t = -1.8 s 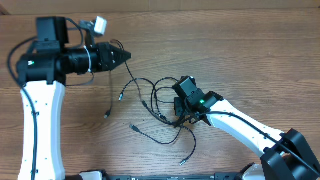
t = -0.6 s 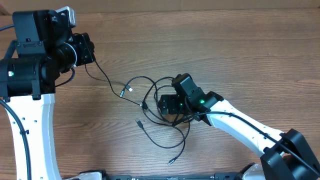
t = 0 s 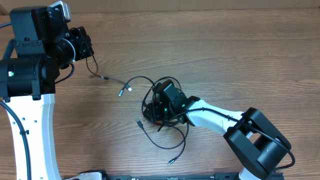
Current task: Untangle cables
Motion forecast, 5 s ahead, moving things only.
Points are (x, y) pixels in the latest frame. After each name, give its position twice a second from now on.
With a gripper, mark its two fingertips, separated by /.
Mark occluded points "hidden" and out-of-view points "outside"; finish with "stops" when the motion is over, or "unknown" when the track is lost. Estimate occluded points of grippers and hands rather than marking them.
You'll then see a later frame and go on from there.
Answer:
thin black cable: (99, 67) (99, 73) (101, 75) (105, 86) (105, 86) (105, 86) (105, 86) (105, 86) (105, 86) (104, 89) (103, 93)
black cable with silver plugs: (157, 109) (157, 109) (165, 102) stops
black cable with black plugs: (164, 120) (164, 121) (173, 111) stops
robot's left gripper: (89, 39)/(89, 39) (87, 44)/(87, 44) (91, 53)/(92, 53) (82, 65)/(104, 56) (96, 76)/(111, 71) (103, 85)/(117, 78) (106, 88)/(116, 76) (102, 87)/(113, 71) (96, 90)/(109, 75) (101, 90)/(101, 90) (92, 102)/(98, 100)
robot's right gripper: (146, 114)/(156, 112) (159, 108)/(159, 108) (181, 94)/(181, 94) (179, 93)/(183, 94) (169, 87)/(187, 93) stops

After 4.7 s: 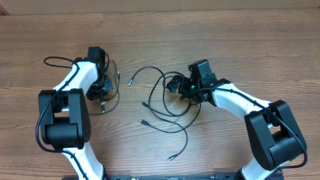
thin black cable: (104, 91) (103, 94) (102, 98) (102, 98) (101, 98) (99, 97) (96, 97) (95, 96) (94, 93) (94, 94) (93, 95)
robot's left gripper: (99, 98)/(100, 98) (91, 95)/(102, 92) (97, 88)/(111, 82) (105, 103)/(122, 97) (95, 103)/(111, 95) (93, 103)/(110, 94) (90, 100)/(105, 91) (93, 105)/(110, 95) (96, 95)/(110, 82) (95, 99)/(111, 83) (86, 105)/(99, 87)

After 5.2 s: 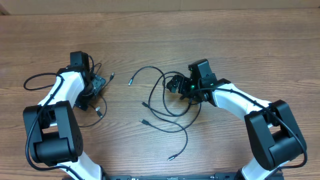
thin black cable: (93, 96) (93, 94) (93, 93) (92, 93) (89, 93) (85, 94) (84, 91) (85, 89) stops
robot's left gripper: (86, 105)/(98, 87) (91, 96)/(91, 96) (88, 96)/(96, 89) (88, 104)/(103, 93) (96, 100)/(96, 100) (92, 97)/(92, 96) (88, 89)/(90, 88) (87, 95)/(98, 80) (85, 101)/(95, 89) (86, 99)/(97, 88) (87, 100)/(100, 89)

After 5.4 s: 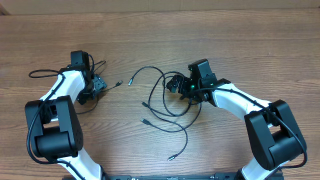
thin black cable: (87, 89) (87, 89) (87, 89) (87, 89) (87, 89) (86, 90) (88, 91) (88, 92) (84, 90) (66, 79) (47, 67)
robot's left gripper: (87, 100)/(101, 89) (86, 100)/(101, 89) (86, 100)/(102, 88) (87, 100)/(102, 88) (88, 99)/(99, 90) (92, 96)/(95, 94) (92, 97)/(97, 93) (93, 96)/(94, 94) (93, 95)/(93, 95) (71, 69)/(71, 69) (1, 29)/(1, 29)

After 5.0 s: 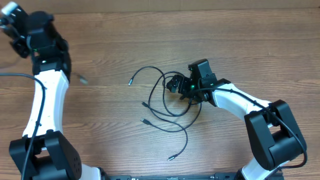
thin black cable: (47, 67) hidden (26, 67) (33, 65) (35, 70) (37, 75) (39, 79) stops
robot's left gripper: (1, 29)/(1, 29) outside (31, 45)/(32, 45) (57, 56)/(57, 56) (45, 72)/(56, 65) (45, 79)/(62, 68) (45, 81)/(65, 70) (66, 83)/(84, 72) (98, 87)/(117, 79) (122, 94)/(143, 91) (132, 92)/(153, 91)

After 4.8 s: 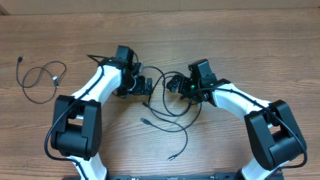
robot's right gripper: (169, 86)/(187, 93) (169, 86)/(187, 93) (169, 86)/(187, 93) (169, 86)/(187, 93) (169, 86)/(187, 93) (169, 86)/(187, 93) (169, 86)/(187, 93) (169, 86)/(187, 93) (169, 86)/(187, 93) (169, 88)/(186, 95) (179, 91)/(198, 99)

